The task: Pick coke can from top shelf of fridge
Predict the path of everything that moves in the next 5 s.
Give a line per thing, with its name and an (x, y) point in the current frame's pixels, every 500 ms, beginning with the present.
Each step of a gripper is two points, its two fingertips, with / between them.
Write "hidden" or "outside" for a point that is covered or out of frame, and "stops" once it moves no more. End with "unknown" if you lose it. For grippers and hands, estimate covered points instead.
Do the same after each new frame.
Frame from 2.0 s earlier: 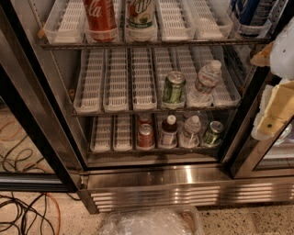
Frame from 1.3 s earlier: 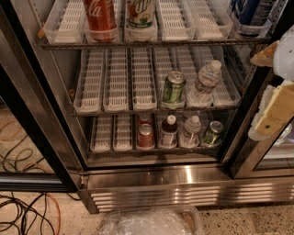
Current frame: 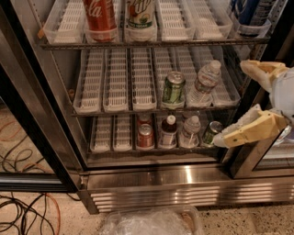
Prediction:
robot gripper: (215, 141)/(242, 64) (210, 135)/(241, 58) (205, 132)/(240, 57) (184, 120)/(234, 52) (156, 109)/(221, 49) (135, 102)/(208, 47) (134, 101)/(207, 45) (125, 100)/(193, 43) (114, 102)/(178, 44) (97, 95)/(168, 39) (83, 91)/(160, 36)

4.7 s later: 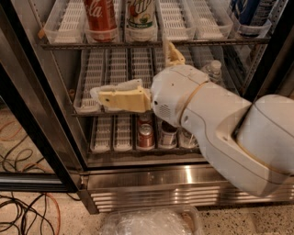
robot gripper: (91, 93)/(165, 37) (79, 89)/(158, 36) (67, 86)/(150, 34) (70, 84)/(155, 32) (72, 80)/(158, 31) (73, 75)/(161, 32) (71, 73)/(163, 34) (66, 77)/(159, 37) (55, 89)/(147, 44) (53, 87)/(144, 39) (55, 81)/(145, 34)

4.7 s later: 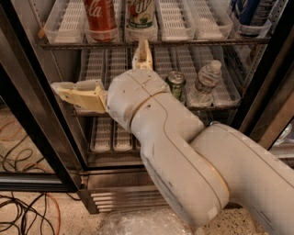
robot gripper: (52, 86)/(143, 38) (57, 79)/(146, 33) (62, 73)/(149, 27) (66, 69)/(150, 23) (68, 71)/(148, 20) (62, 70)/(142, 22) (49, 61)/(133, 28) (47, 63)/(131, 28) (51, 61)/(136, 30) (56, 61)/(141, 34) (62, 61)/(147, 39)

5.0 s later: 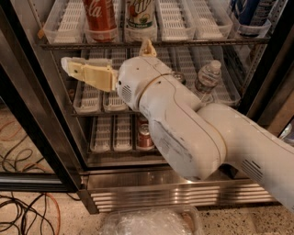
robot gripper: (62, 61)/(147, 39) (62, 62)/(146, 35) (62, 63)/(145, 31) (64, 61)/(143, 28) (70, 56)/(137, 30) (75, 50)/(134, 29) (76, 46)/(133, 24) (78, 42)/(133, 19) (77, 38)/(131, 15) (75, 34)/(127, 13) (76, 31)/(126, 11)

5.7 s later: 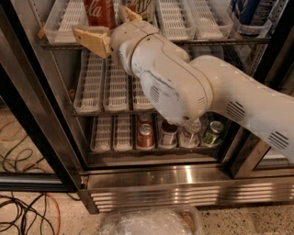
red Coca-Cola can: (100, 17) (100, 17) (99, 17) (98, 17) (98, 17) (98, 17) (98, 17) (98, 13) (98, 12) (97, 11) (96, 10)
robot gripper: (73, 28)/(122, 7) (71, 28)/(119, 8) (69, 26)/(115, 7) (68, 23)/(113, 4) (66, 20)/(113, 2) (65, 19)/(113, 1) (66, 18)/(113, 0) (74, 13)/(112, 0) (77, 11)/(112, 0) stops

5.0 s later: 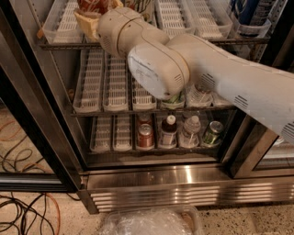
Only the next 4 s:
red Coca-Cola can: (96, 10) (93, 7) (88, 0) (83, 3) (81, 11) (81, 24) (83, 36) (93, 50) (104, 65)
robot gripper: (74, 11)/(111, 0) (72, 7)/(108, 0) (65, 0)/(102, 0) (59, 4)/(98, 0) (57, 14)/(98, 0) (59, 32)/(97, 11) (61, 48)/(98, 27) (72, 64)/(108, 40) (85, 80)/(119, 52)

